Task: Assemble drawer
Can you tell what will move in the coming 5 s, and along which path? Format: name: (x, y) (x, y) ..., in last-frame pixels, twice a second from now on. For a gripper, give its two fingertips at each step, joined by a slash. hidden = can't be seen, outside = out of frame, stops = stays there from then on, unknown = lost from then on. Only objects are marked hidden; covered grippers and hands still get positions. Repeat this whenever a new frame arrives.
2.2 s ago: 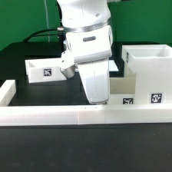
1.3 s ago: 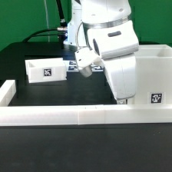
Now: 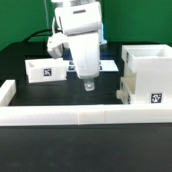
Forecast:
gripper: (89, 88)/(86, 76) (82, 73)/(81, 63) (82, 74)/(82, 64) (85, 65)/(92, 58) (101, 63)/(106, 55) (90, 63)/(97, 56) (67, 60)/(74, 54) (59, 61)/(69, 54) (49, 58)/(65, 54) (45, 58)/(67, 56) (45, 59)/(69, 57)

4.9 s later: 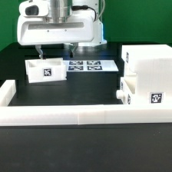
white drawer tray with knob: (46, 70) (46, 70) (46, 70) (46, 70) (45, 70) (55, 68) (63, 66) (66, 68) (69, 68) (75, 68) (89, 70)
gripper: (45, 59)/(68, 57) (47, 64)/(70, 62) (48, 71)/(70, 68) (53, 71)/(66, 69) (59, 70)/(60, 70) (70, 68)/(71, 68) (77, 64)/(79, 64) (79, 65)/(80, 65) (79, 64)/(80, 64) (79, 64)/(79, 64) (87, 65)/(87, 64)

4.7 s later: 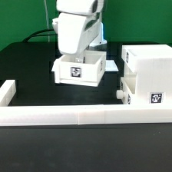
white drawer tray with knob: (80, 68) (94, 70) (101, 75) (105, 75) (107, 75) (108, 76) (108, 77) (109, 76) (110, 76) (112, 77) (113, 77)
gripper: (80, 63)/(80, 63) (87, 65)/(87, 65) (90, 70)/(90, 69) (94, 70)/(94, 70) (95, 71)/(95, 71) (96, 72)/(95, 71) (96, 73)/(96, 73) (96, 71)/(96, 70) (99, 72)/(98, 71) stops

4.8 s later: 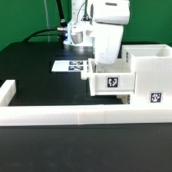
white drawer tray with knob: (111, 77) (114, 77) (118, 77) stops
gripper: (99, 72)/(99, 72) (100, 72)/(100, 72) (101, 72)/(101, 72) (105, 72)/(105, 72) (107, 71)/(105, 67) (103, 56)/(101, 47) (76, 57)/(76, 48) (72, 80)/(72, 68) (84, 85)/(82, 72) (89, 85)/(88, 72) (84, 83)/(85, 70)

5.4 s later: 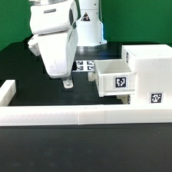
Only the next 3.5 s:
white drawer tray with knob: (119, 77) (119, 77) (124, 75) (124, 76) (132, 76) (137, 76) (141, 76) (144, 76)
gripper: (70, 85)/(72, 72) (90, 85)/(90, 72) (99, 81)/(99, 68) (98, 82)/(98, 69) (109, 83)/(106, 71) (110, 84)/(106, 71) (124, 83)/(118, 70) (115, 82)/(109, 69)

